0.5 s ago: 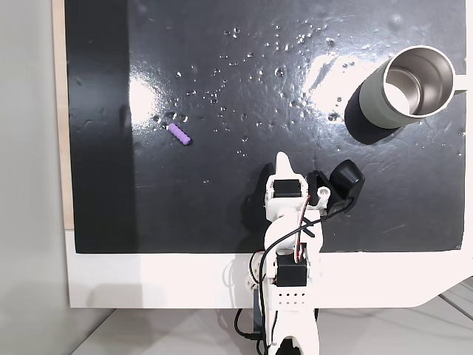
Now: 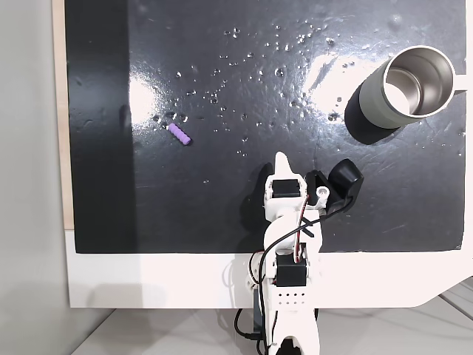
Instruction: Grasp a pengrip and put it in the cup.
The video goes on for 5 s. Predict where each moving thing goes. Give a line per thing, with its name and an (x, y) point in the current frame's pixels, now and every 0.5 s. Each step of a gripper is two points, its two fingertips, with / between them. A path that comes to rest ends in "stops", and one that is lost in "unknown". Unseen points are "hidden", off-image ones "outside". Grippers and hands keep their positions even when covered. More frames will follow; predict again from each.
gripper: (285, 154)/(285, 154) (282, 146)/(282, 146) (281, 119)/(281, 119) (255, 95)/(255, 95) (233, 91)/(233, 91) (193, 107)/(193, 107) (173, 121)/(173, 121) (177, 131)/(162, 137) (183, 142)/(164, 156) (178, 132)/(161, 148) (183, 135)/(170, 148)

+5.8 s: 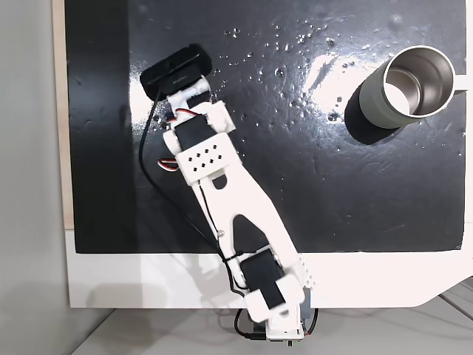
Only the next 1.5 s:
gripper: (211, 123)/(210, 124) (318, 92)/(317, 92) (439, 79)/(437, 78) (461, 65)/(460, 65)

